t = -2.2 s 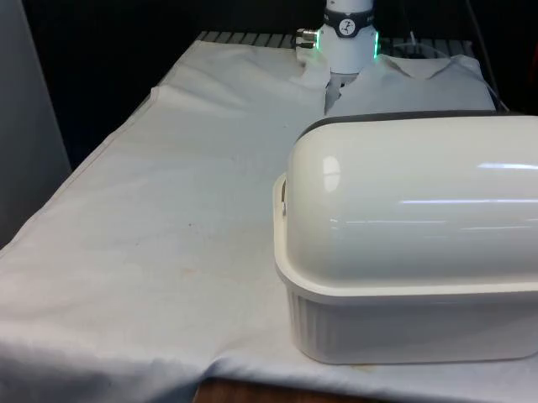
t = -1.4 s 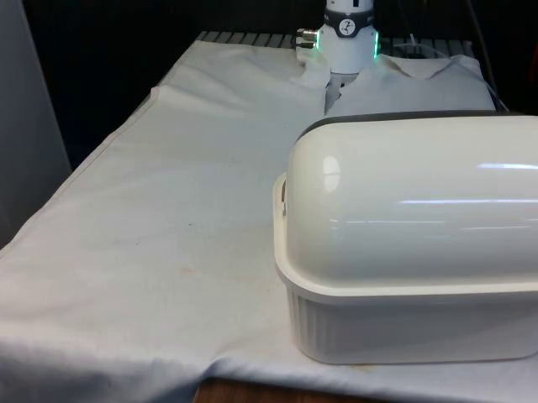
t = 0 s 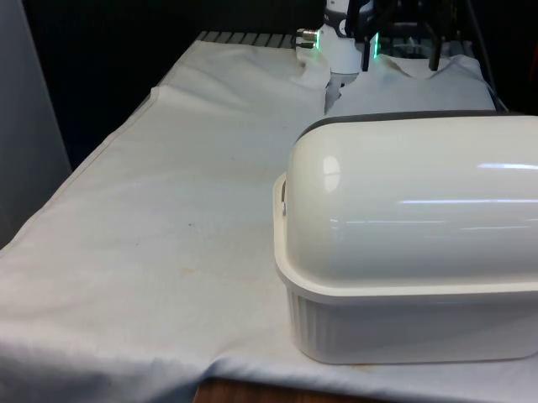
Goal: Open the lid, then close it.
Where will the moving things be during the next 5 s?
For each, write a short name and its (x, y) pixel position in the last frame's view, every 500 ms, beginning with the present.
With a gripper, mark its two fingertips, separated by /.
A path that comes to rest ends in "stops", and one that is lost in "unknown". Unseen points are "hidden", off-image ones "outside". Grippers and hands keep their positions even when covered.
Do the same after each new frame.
black robot gripper: (365, 71)/(434, 70) (362, 92)/(429, 92) (362, 120)/(427, 118) (366, 137)/(430, 136) (392, 148)/(410, 148) (401, 151)/(408, 151) (405, 152)/(412, 152) (408, 141)/(414, 141) (408, 129)/(414, 129) (409, 119)/(416, 119) (412, 112)/(419, 112)

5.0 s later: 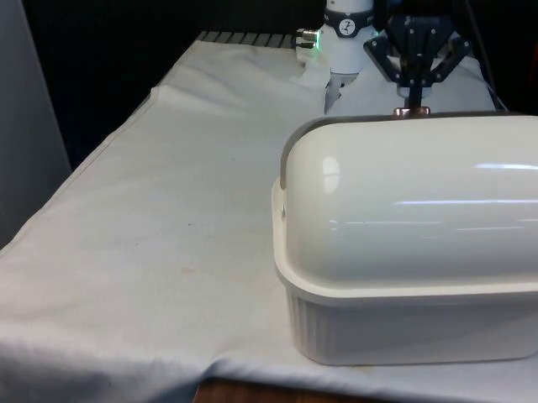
grey translucent lid: (414, 128) (416, 127) (419, 131) (422, 135) stops
black robot gripper: (412, 112)/(419, 112) (414, 108)/(421, 108) (429, 108)/(436, 108) (444, 108)/(451, 108) (457, 104)/(465, 104) (465, 82)/(473, 82) (473, 59)/(481, 59) (459, 49)/(497, 49) (434, 40)/(518, 40) (438, 42)/(516, 42) (456, 53)/(503, 53)

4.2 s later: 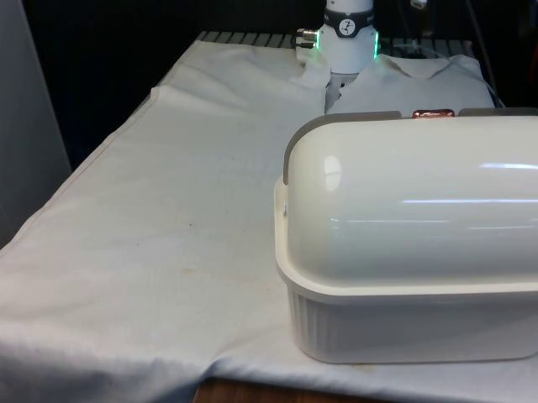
black robot gripper: (427, 35)/(525, 35) (445, 46)/(511, 46) (464, 57)/(498, 57) (479, 69)/(488, 69) (481, 80)/(490, 80) (475, 86)/(484, 86) (470, 92)/(478, 92) (465, 100)/(473, 100) (461, 110)/(468, 110) (456, 117)/(463, 117) (451, 117)/(459, 117)

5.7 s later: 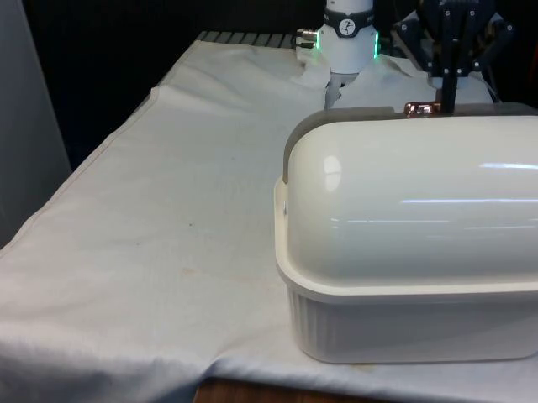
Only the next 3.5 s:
black robot gripper: (444, 113)/(451, 113) (439, 110)/(446, 110) (431, 110)/(438, 110) (427, 113)/(434, 113) (423, 116)/(430, 116) (419, 119)/(425, 119) (414, 117)/(420, 117) (411, 115)/(421, 115)

